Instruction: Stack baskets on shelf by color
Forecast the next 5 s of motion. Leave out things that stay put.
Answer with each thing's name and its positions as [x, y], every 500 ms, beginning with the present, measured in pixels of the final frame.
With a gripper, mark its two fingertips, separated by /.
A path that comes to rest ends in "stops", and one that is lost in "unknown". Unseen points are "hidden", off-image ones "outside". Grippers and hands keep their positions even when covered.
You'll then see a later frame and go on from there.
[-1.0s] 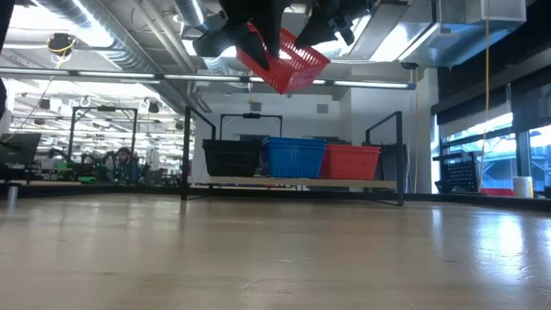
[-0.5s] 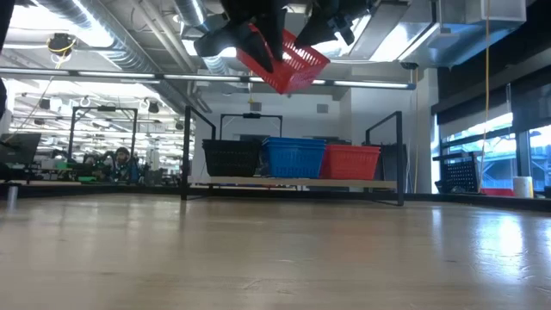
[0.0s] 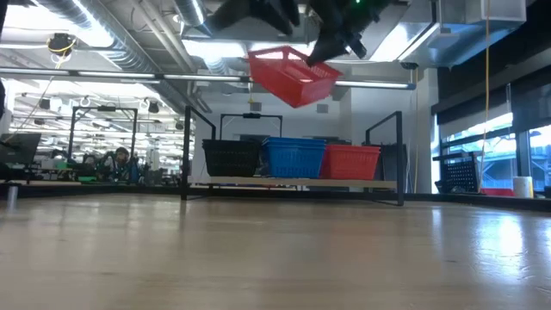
red plastic basket: [294, 76] [327, 102] [343, 115] [338, 133] [345, 142] [345, 149] [344, 158] stops
right gripper: [307, 63]/[309, 65] [342, 89]/[344, 91] [354, 104]/[357, 105] [350, 119]/[353, 120] [346, 126]/[351, 127] [348, 112]/[355, 114] [353, 96]/[359, 99] outside outside outside outside

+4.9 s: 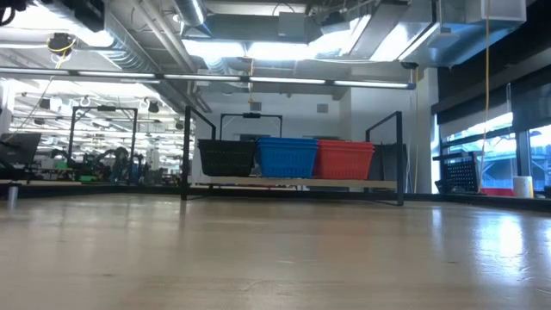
right gripper: outside outside outside [467, 12]/[475, 5] [447, 49]/[454, 43] [440, 62]/[446, 56] [437, 66]/[444, 61] [434, 71]/[441, 65] [434, 71]/[441, 66] [436, 70]/[442, 65] [443, 65]/[449, 59]

